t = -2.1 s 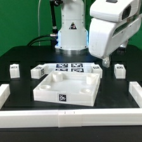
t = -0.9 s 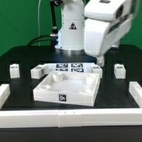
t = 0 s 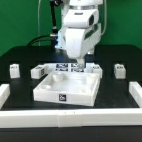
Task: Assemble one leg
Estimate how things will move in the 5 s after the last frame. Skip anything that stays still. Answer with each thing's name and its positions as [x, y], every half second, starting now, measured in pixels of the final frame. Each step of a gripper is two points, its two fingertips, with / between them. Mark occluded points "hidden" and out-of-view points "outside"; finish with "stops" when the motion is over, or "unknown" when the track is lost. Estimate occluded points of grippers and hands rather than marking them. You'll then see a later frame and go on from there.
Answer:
white square tabletop: [68, 87] [68, 87] [68, 87] [70, 89] [71, 91] [80, 92] [93, 94] [107, 97] stops
gripper: [83, 68]/[89, 61] [73, 80]/[77, 72] [73, 81]/[77, 75] [75, 78]/[75, 78] [75, 78]/[75, 78] [83, 82]/[83, 81] [91, 82]/[91, 82] [101, 86]/[101, 85] [102, 88]/[100, 85] [102, 90]/[99, 82] [102, 89]/[100, 81]

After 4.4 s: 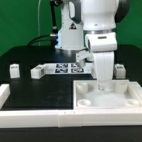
gripper: [102, 90]/[99, 82] [102, 90]/[99, 82] [103, 72]/[104, 66] [100, 74]/[106, 68] [94, 72]/[112, 68] [103, 70]/[123, 68] [112, 69]/[132, 67] [111, 68]/[130, 66] [110, 66]/[129, 65] [111, 69]/[130, 68] [111, 69]/[129, 68]

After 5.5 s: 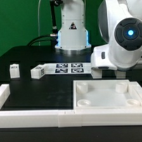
white table leg with tags: [120, 71] [121, 68] [124, 58] [127, 57] [131, 51] [129, 51] [130, 53] [136, 68] [134, 71] [134, 77] [135, 82]
gripper: [116, 69]/[124, 69] [116, 66]/[125, 65] [119, 55]/[128, 55] [121, 55]/[130, 54] [126, 52]/[135, 51] [122, 53]/[133, 51] [122, 57]/[133, 55] [130, 72]/[141, 70] [128, 73]/[140, 70] [128, 78]/[139, 75] [127, 87]/[139, 85]

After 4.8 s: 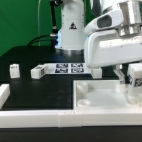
white square tabletop: [107, 98] [106, 97] [105, 97] stops
white table leg with tags: [135, 81] [134, 85] [132, 86] [130, 87] stops
gripper: [128, 84]/[139, 82] [127, 88]/[139, 86] [122, 90]/[134, 88] [122, 90]/[134, 88] [115, 91]/[140, 87] [115, 87]/[141, 83] [118, 77]/outside [120, 81]/outside [118, 81]/outside [118, 83]/[139, 79] [123, 82]/[135, 80]

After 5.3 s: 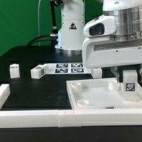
white square tabletop: [104, 96] [107, 95] stops
white table leg with tags: [130, 87] [132, 86] [133, 86] [133, 86] [133, 86] [133, 86] [134, 86] [134, 86] [134, 87] stops
gripper: [124, 81]/[137, 81] [131, 79]/[140, 83] [134, 79]/[140, 83] [123, 80]/outside [119, 84]/outside [124, 84]/outside [128, 84]/[141, 83] [129, 82]/[141, 85] [133, 82]/[140, 87] [129, 81]/outside [121, 85]/outside

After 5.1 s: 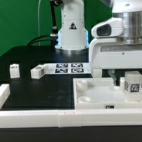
gripper: [121, 85]/outside [121, 87]/outside [128, 86]/[140, 85] [126, 85]/[137, 87] [129, 84]/[136, 88] [127, 82]/[141, 89] [120, 85]/outside [121, 88]/outside [123, 88]/[141, 85] [127, 86]/[139, 86] [128, 85]/[139, 87]

